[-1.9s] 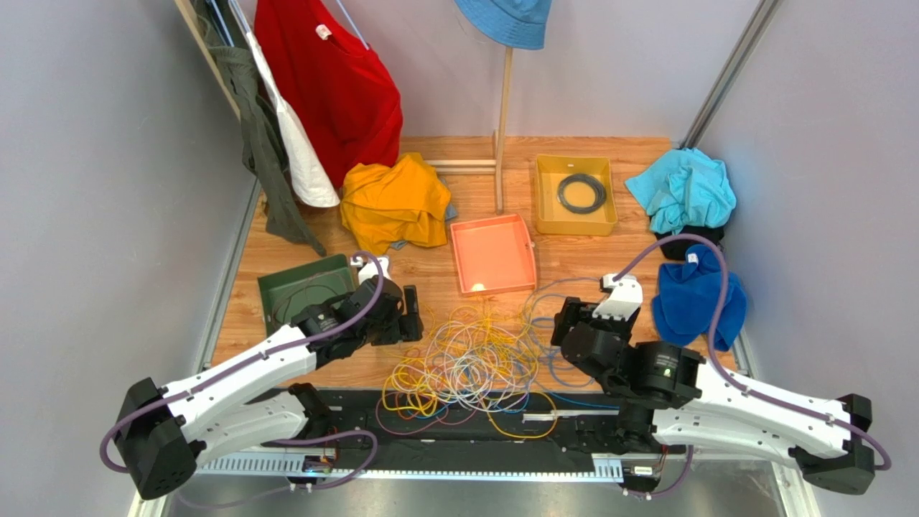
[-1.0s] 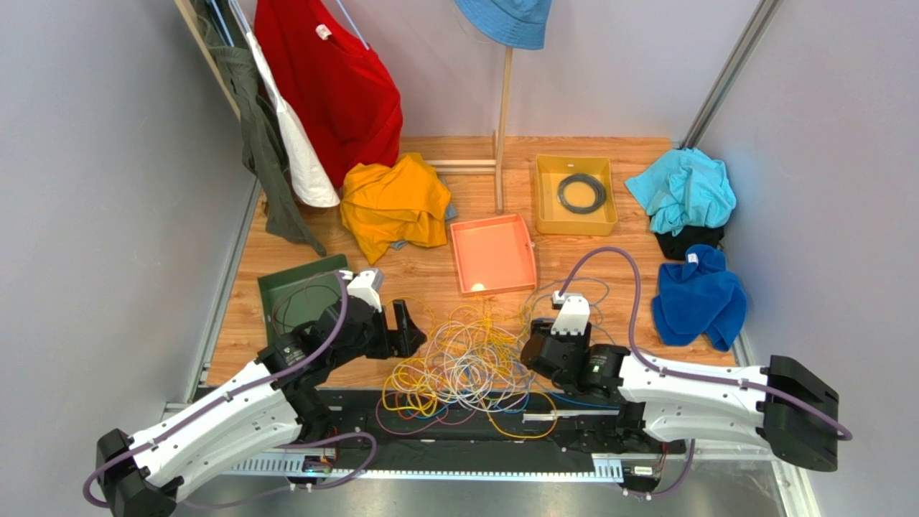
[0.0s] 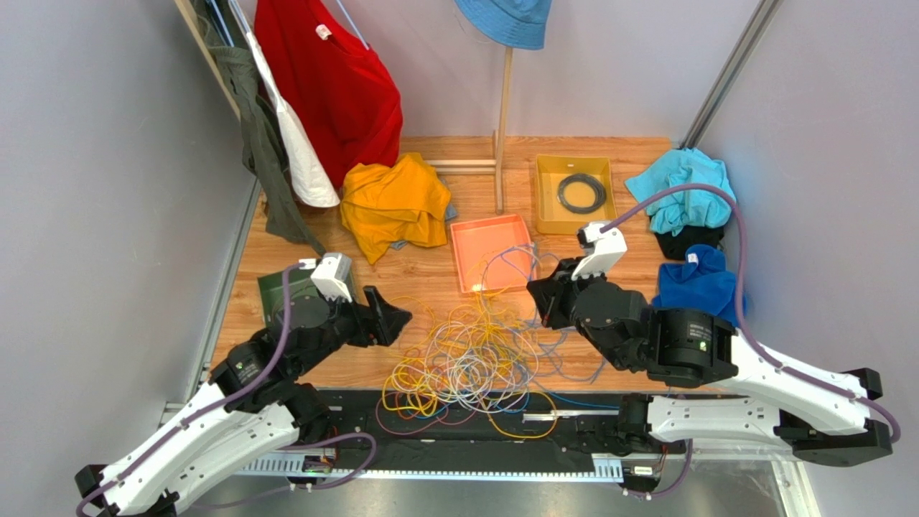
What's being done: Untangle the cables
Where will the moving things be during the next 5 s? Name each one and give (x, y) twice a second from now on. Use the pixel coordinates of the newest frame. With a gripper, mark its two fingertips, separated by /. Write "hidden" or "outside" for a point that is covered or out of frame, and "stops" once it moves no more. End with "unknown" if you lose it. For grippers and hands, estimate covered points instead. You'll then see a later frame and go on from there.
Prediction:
short yellow cable: (485, 330) (482, 325) (485, 329) (485, 332) (482, 333) (455, 319) (428, 285) (444, 226) (448, 228) (442, 268) (506, 259)
short blue cable: (520, 283) (503, 259) (497, 290) (497, 296) (497, 306) (502, 338) (505, 359) stops
robot's left gripper: (379, 311)/(410, 314) (385, 277)/(411, 290) (408, 274)/(427, 294) (459, 294)/(472, 318) (483, 302)/(489, 313) (463, 290)/(463, 290) (424, 237)/(424, 237) (447, 150)/(447, 150) (452, 161)/(452, 161) (421, 209)/(421, 209) (415, 284)/(434, 291)
robot's right gripper: (530, 284)/(530, 284) (516, 261)/(516, 261) (501, 292)/(501, 292) (504, 300)/(504, 300) (498, 306)/(498, 306) (512, 314)/(525, 305) (519, 326)/(535, 317) (483, 335)/(508, 317) (457, 316)/(481, 302) (485, 289)/(485, 289) (545, 217)/(545, 217)

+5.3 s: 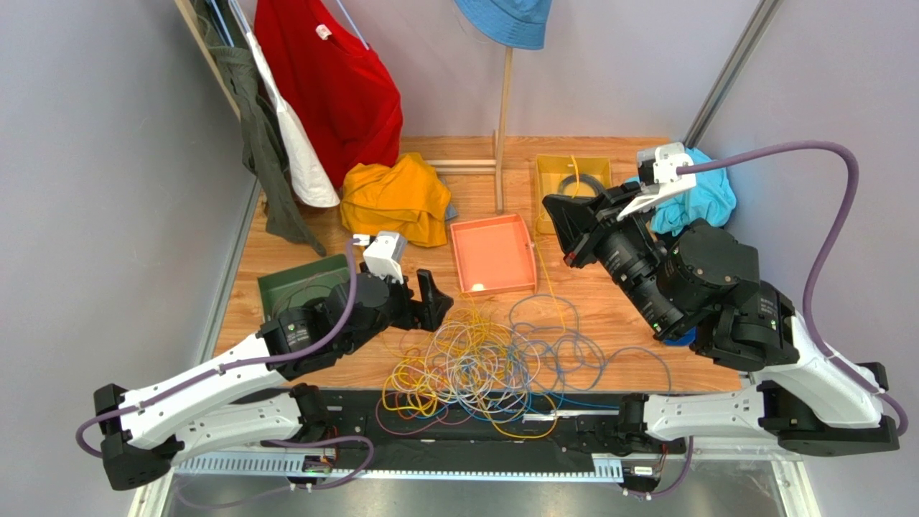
short yellow cable: (554, 247) (559, 215) (570, 189) (576, 185) (577, 184) (577, 187) stops
short blue cable: (505, 359) (505, 359) (505, 359) (505, 359) (505, 359) (505, 359) (505, 359) (505, 359) (505, 359) (484, 335) (461, 314)
long light blue cable: (554, 345) (554, 345) (554, 345) (554, 345) (554, 345) (554, 345) (554, 345) (554, 345) (554, 345) (544, 346) (533, 348)
tangle of multicoloured cables: (471, 372) (471, 372) (471, 372) (471, 372) (471, 372) (471, 372) (471, 372) (471, 372) (471, 372) (467, 363) (464, 355)
robot's left gripper: (414, 292)/(450, 299) (408, 342)/(438, 344) (413, 350)/(441, 352) (418, 355)/(446, 357) (422, 359)/(449, 361) (426, 365)/(453, 367) (428, 357)/(453, 360) (421, 353)/(446, 356) (451, 355)/(470, 360) (461, 318)/(461, 318) (418, 247)/(418, 247)
robot's right gripper: (546, 198)/(546, 198) (556, 175)/(556, 175) (575, 129)/(575, 129) (571, 104)/(571, 104) (576, 103)/(576, 103) (571, 134)/(571, 134) (560, 165)/(581, 172) (558, 183)/(582, 193) (514, 282)/(536, 282) (530, 298)/(548, 297) (512, 320)/(526, 313)

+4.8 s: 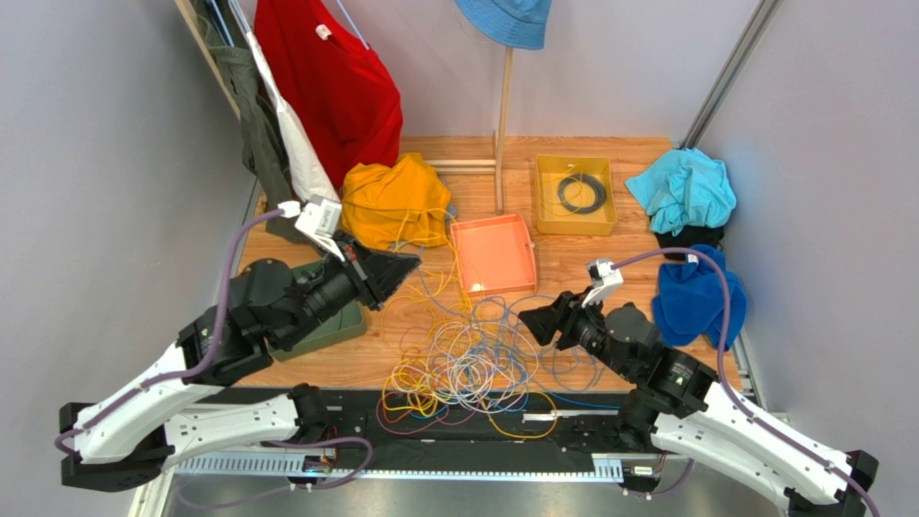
short blue cable: (464, 312) (458, 316) (457, 319) (465, 319) (498, 306) (535, 264) (581, 229) (554, 207) (514, 160) (513, 194) (496, 206)
robot's left gripper: (421, 258)/(421, 258) (432, 249)/(432, 249) (443, 255)/(443, 255) (419, 263)/(419, 263) (401, 312)/(429, 318) (414, 311)/(436, 316) (432, 308)/(451, 318) (428, 343)/(443, 346) (419, 357)/(434, 358) stops
robot's right gripper: (521, 315)/(537, 311) (480, 340)/(494, 325) (440, 335)/(459, 317) (456, 323)/(456, 323) (492, 321)/(492, 321) (523, 260)/(523, 260) (563, 183)/(563, 183) (544, 136)/(544, 136) (508, 108)/(508, 108) (502, 130)/(502, 130) (487, 161)/(487, 161)

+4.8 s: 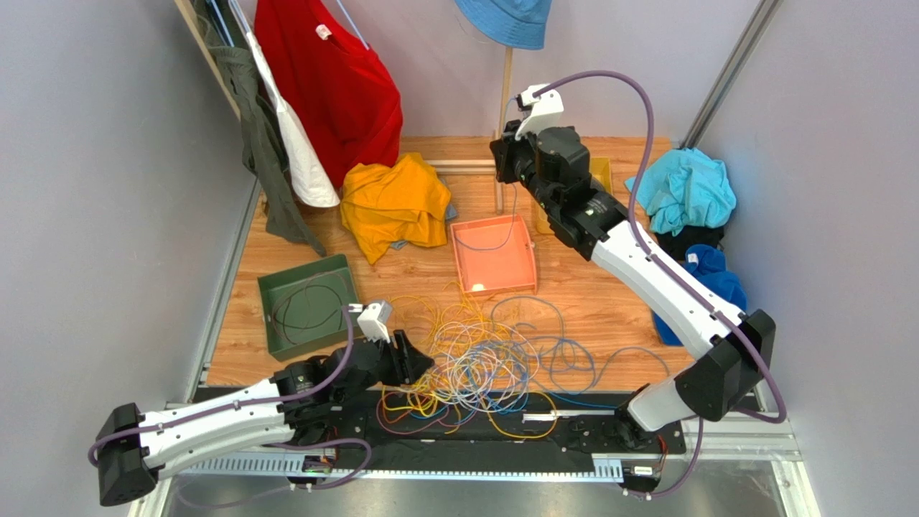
short blue cable: (497, 194) (494, 222) (492, 241) (492, 248) stops
long light blue cable: (528, 362) (528, 362) (528, 362) (528, 362) (528, 362) (528, 362) (528, 362) (528, 362) (526, 351) (524, 338) (536, 313)
robot's left gripper: (418, 359)/(433, 360) (417, 362)/(432, 363) (419, 364)/(433, 365) (420, 366)/(434, 367) (419, 365)/(433, 366) (423, 352)/(438, 354) (422, 351)/(437, 353) (420, 351)/(436, 353) (416, 348)/(431, 350) (399, 305)/(416, 312) (456, 298)/(476, 326)
robot's right gripper: (494, 143)/(494, 143) (487, 197)/(487, 197) (487, 231)/(487, 231) (485, 255)/(485, 255) (490, 254)/(513, 251) (491, 324)/(512, 316) (495, 378)/(512, 369) (479, 391)/(497, 381) (467, 374)/(467, 374) (500, 296)/(500, 296) (528, 245)/(528, 245)

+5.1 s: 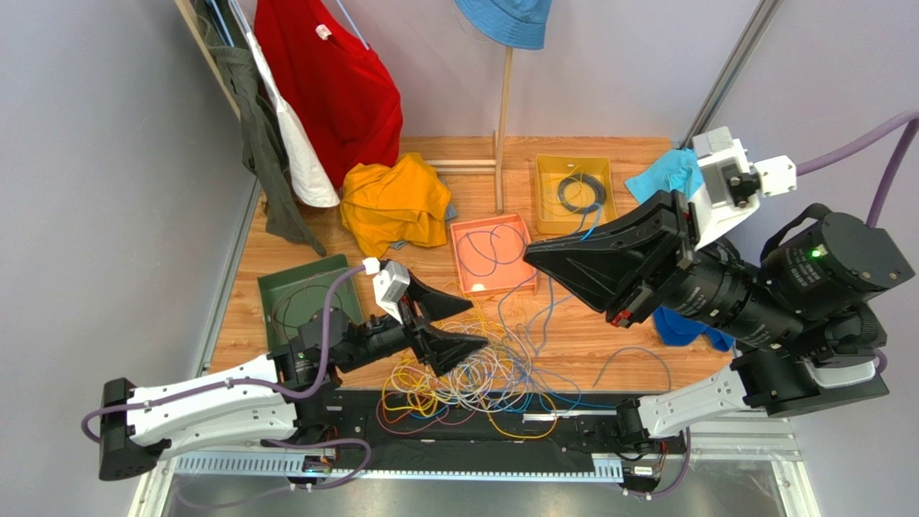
long light blue cable: (540, 307) (524, 323) (526, 325) (533, 325) (534, 328) (524, 332) (521, 332) stops
robot's left gripper: (472, 304)/(487, 338) (502, 321)/(513, 362) (509, 342)/(514, 386) (537, 374)/(537, 374) (539, 357)/(542, 387) (532, 341)/(542, 373) (492, 323)/(510, 350) (457, 315)/(475, 342) (490, 341)/(501, 376) (495, 337)/(510, 378) (441, 322)/(459, 361)
robot's right gripper: (523, 247)/(523, 247) (490, 273)/(490, 273) (502, 277)/(502, 277) (501, 290)/(501, 290) (505, 289)/(505, 289) (488, 295)/(488, 295) (489, 295)/(489, 295) (491, 287)/(491, 287) (480, 288)/(480, 288) stops

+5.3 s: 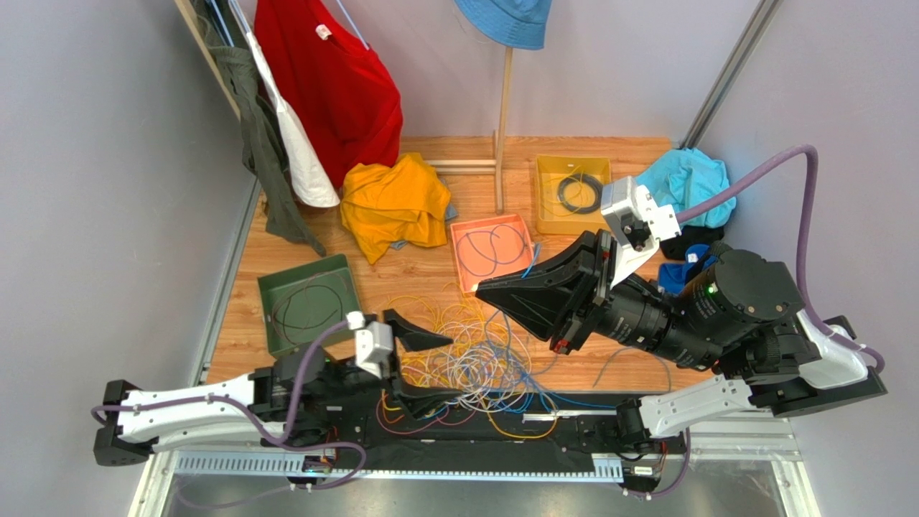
long light blue cable: (515, 329) (513, 327) (508, 328) (517, 312) (473, 299) (432, 273) (456, 218) (470, 218) (482, 227) (491, 246) (491, 251)
robot's left gripper: (453, 342)/(462, 389) (485, 347)/(492, 397) (511, 344)/(520, 389) (507, 356)/(507, 356) (483, 327)/(483, 327) (451, 247)/(451, 247) (473, 159)/(473, 159) (497, 169)/(497, 169) (506, 168)/(506, 168) (512, 215)/(512, 215) (507, 238)/(507, 238)
robot's right gripper: (479, 284)/(479, 284) (472, 284)/(472, 284) (460, 292)/(460, 292) (488, 302)/(489, 300) (508, 330)/(531, 310) (509, 355)/(532, 339) (505, 375)/(524, 359) (516, 371)/(531, 359) (522, 371)/(537, 358) (528, 366)/(544, 354) (531, 364)/(546, 352)

